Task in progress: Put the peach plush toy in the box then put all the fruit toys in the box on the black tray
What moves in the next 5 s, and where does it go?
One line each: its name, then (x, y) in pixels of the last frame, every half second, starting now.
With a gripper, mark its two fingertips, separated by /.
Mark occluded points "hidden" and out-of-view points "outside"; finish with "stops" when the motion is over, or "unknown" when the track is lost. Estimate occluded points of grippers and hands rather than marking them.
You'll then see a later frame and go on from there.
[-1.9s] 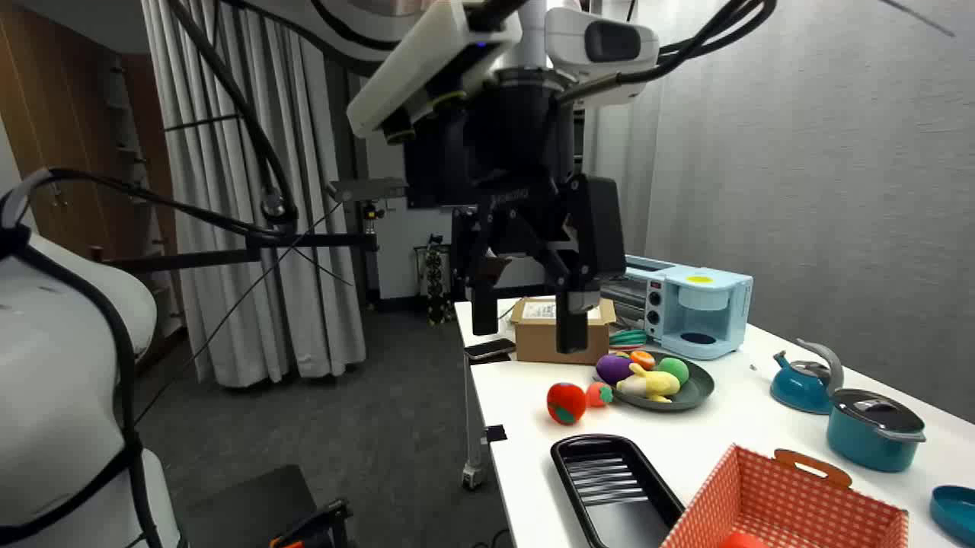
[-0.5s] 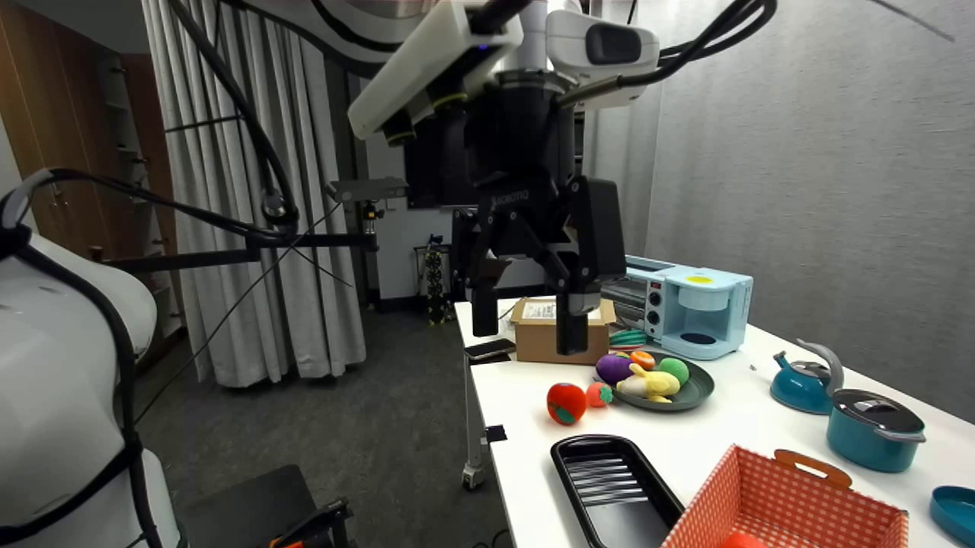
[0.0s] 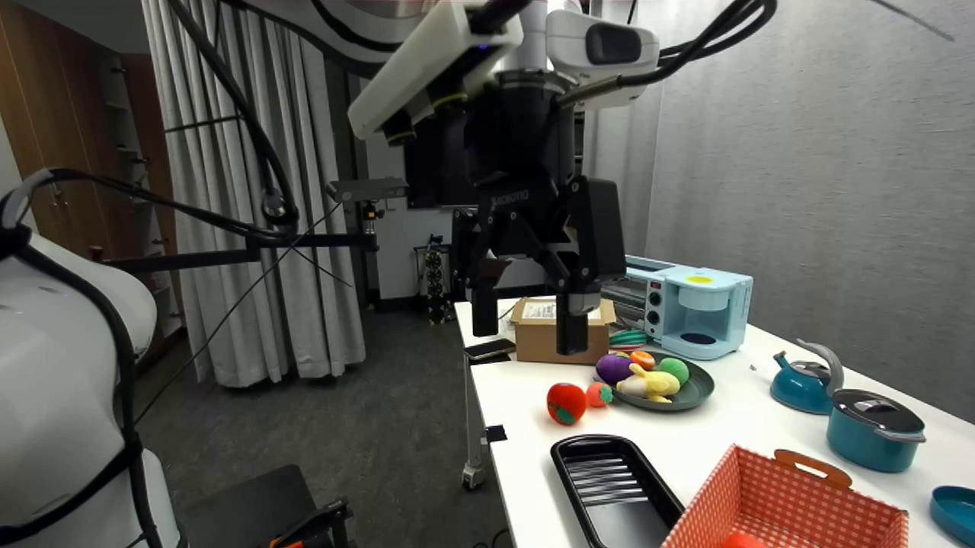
gripper: (572, 351)/(490, 336) (572, 351)/(490, 336) (573, 349)/(492, 335) (582, 346)/(502, 339) (568, 341)/(496, 343) (555, 336)/(494, 340) (558, 353)/(506, 351) (572, 376)/(523, 372) (565, 376)/(520, 373) (585, 373)/(542, 372) (598, 394)/(554, 391)

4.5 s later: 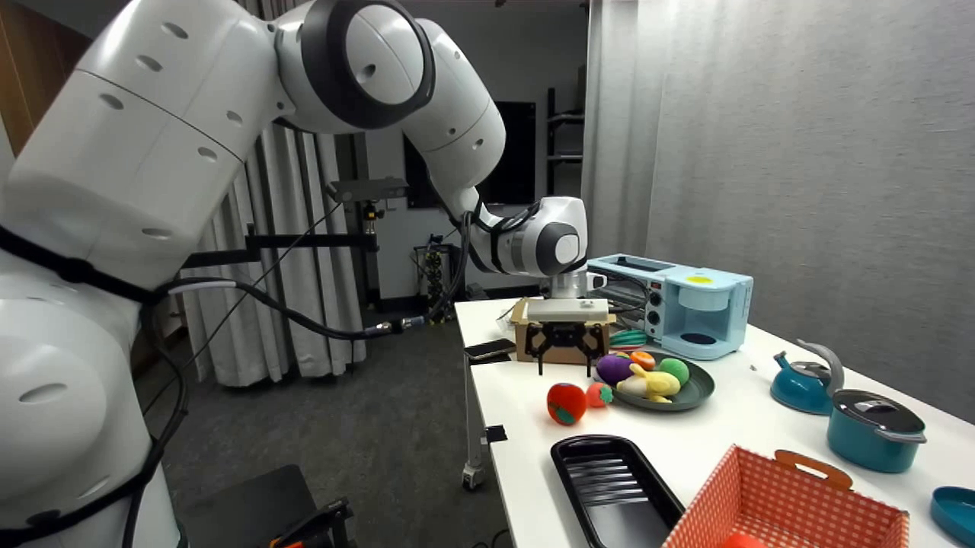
red plush fruit with green leaf: (565, 403) (573, 404) (580, 405) (604, 407) (647, 411) (709, 419) (742, 454) (744, 505) (741, 525) (745, 540) hidden
gripper: (587, 374)/(543, 373) (598, 395)/(554, 392) (603, 401)/(563, 397) (605, 406)/(585, 404) (656, 413)/(640, 410) (721, 418)/(702, 413) (763, 458)/(741, 449) (748, 516)/(726, 503) (751, 524)/(707, 497) (749, 506)/(682, 470) (735, 493)/(673, 460)

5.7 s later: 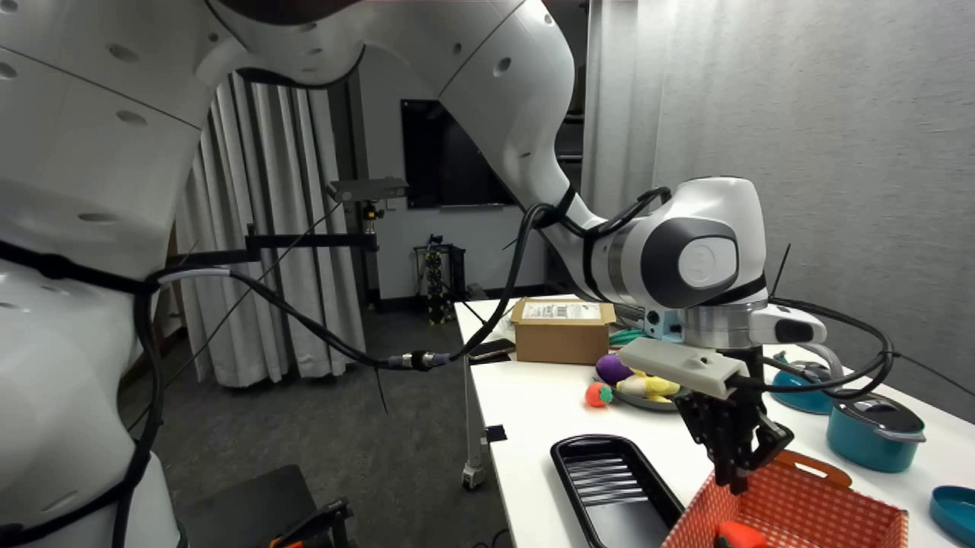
red plush fruit with green leaf: hidden hidden (768, 539) (762, 515) (752, 500) (741, 487) (721, 479) (701, 472) (680, 482) (656, 492) (583, 518)
red checkered box: (789, 513) (786, 511) (778, 499) (767, 486) (756, 481) (744, 476) (728, 464) (712, 454) (698, 465) (683, 476) (619, 489)
small red strawberry toy: (740, 537) (738, 537) (733, 525) (710, 495) (699, 482) (688, 470) (677, 463) (666, 457) (645, 463) (625, 469) hidden
yellow pineapple slice toy: hidden hidden hidden (832, 534) (821, 520) (809, 505) (785, 501) (763, 496) (756, 499) (743, 504) (687, 533)
orange-red fruit toy: hidden hidden hidden (757, 542) (750, 532) (743, 522) (733, 519) (722, 517) (704, 523) (683, 531) (643, 543)
gripper: (740, 493)/(723, 484) (721, 498)/(720, 498) (721, 497)/(720, 497) (674, 445)/(673, 445) (646, 430)/(645, 430) (647, 428)/(646, 428) (636, 431)/(636, 431) (626, 430)/(626, 430) (625, 433)/(625, 433) (595, 462)/(594, 461) (570, 496)/(569, 495)

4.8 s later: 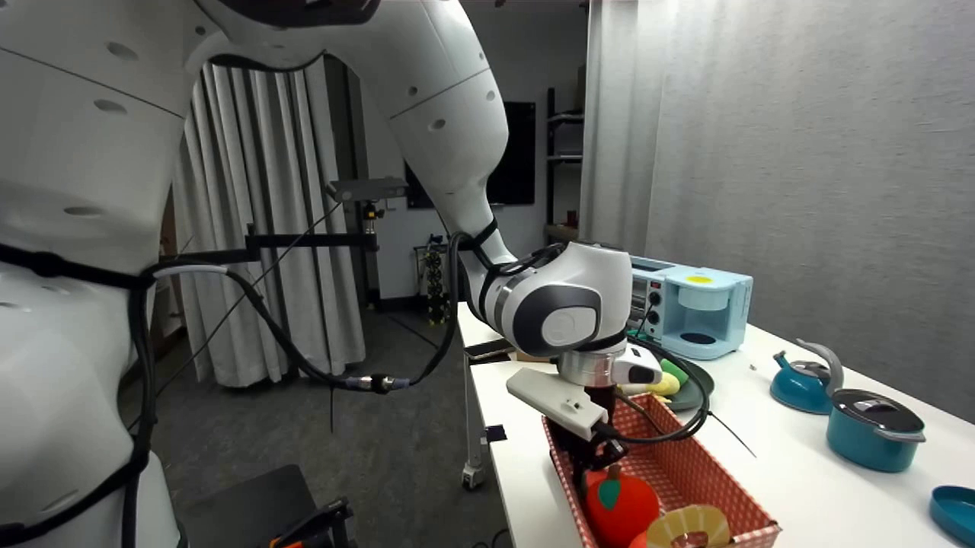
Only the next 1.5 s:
red plush fruit with green leaf: (620, 508) (528, 532) (493, 538) (487, 535)
red checkered box: (655, 481) (566, 500) (531, 503) (524, 497)
gripper: (580, 481)/(580, 481) (557, 513)/(556, 512) (588, 479)/(587, 479) (604, 443)/(603, 443)

